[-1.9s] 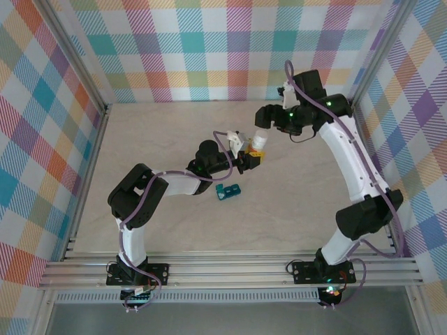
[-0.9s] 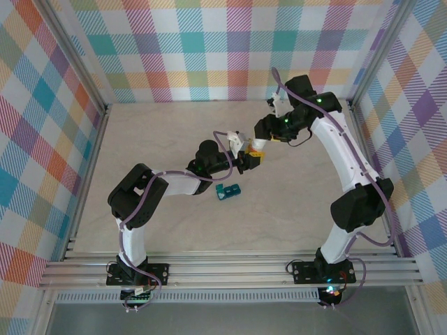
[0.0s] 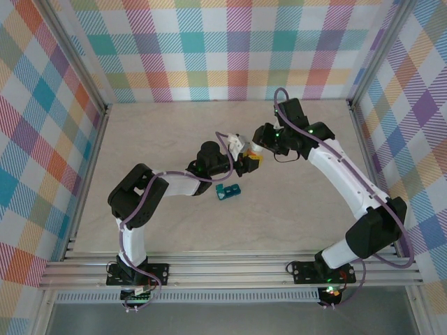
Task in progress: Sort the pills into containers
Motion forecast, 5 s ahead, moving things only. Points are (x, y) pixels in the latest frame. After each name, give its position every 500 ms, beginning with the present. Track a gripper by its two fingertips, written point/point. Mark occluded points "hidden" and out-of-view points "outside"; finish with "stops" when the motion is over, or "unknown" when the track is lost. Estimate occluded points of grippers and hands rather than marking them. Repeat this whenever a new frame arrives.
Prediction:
white pill bottle with orange label: (257, 147) (257, 143) (257, 142) (257, 142) (258, 142) (258, 142) (271, 141) (279, 145) (279, 153) (279, 163) (279, 168)
robot's left gripper: (258, 150)/(263, 157) (258, 145)/(263, 153) (260, 144)/(265, 152) (260, 144)/(265, 152) (260, 144)/(265, 152) (260, 144)/(265, 152) (264, 137)/(276, 154) (250, 140)/(266, 156) (223, 132)/(246, 145) (200, 131)/(225, 135) (196, 137)/(221, 141)
robot's right gripper: (256, 139)/(264, 143) (256, 135)/(273, 143) (253, 132)/(271, 136) (252, 131)/(265, 134) (254, 132)/(264, 134) (257, 131)/(266, 133) (273, 127)/(282, 130) (280, 133)/(289, 135) (277, 141)/(286, 142) (276, 153)/(285, 154) (273, 159)/(289, 160)

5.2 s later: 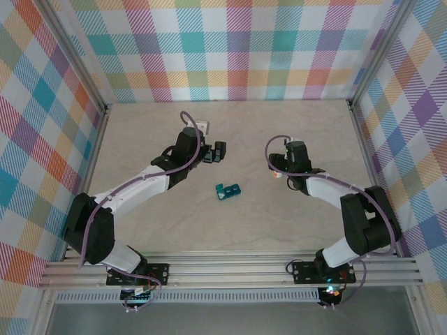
robot's left gripper: (195, 141)/(220, 144) (183, 146)/(207, 145) (184, 157)/(207, 156) (198, 161)/(198, 161) (204, 161)/(205, 161) (210, 168)/(210, 168) (215, 175)/(215, 175) (218, 185)/(219, 185) (222, 188)/(222, 188) (219, 195)/(219, 195) (221, 195)/(222, 195)
robot's right gripper: (273, 158)/(290, 159) (248, 147)/(263, 145) (230, 176)/(243, 173) (232, 184)/(244, 182) (235, 187)/(246, 185) stops

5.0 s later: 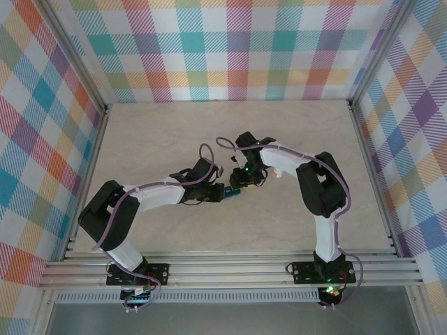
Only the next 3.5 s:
robot's left gripper: (221, 195)/(222, 195) (222, 196)/(222, 196) (222, 196)/(222, 196) (219, 191)/(223, 192) (201, 160)/(225, 164) (149, 146)/(177, 143) (123, 166)/(149, 159) (138, 171)/(162, 168)
robot's right gripper: (235, 188)/(245, 186) (235, 188)/(245, 186) (235, 188)/(245, 186) (230, 180)/(241, 179) (229, 143)/(247, 146) (269, 134)/(293, 137) (306, 143)/(331, 150) (301, 163)/(325, 166)

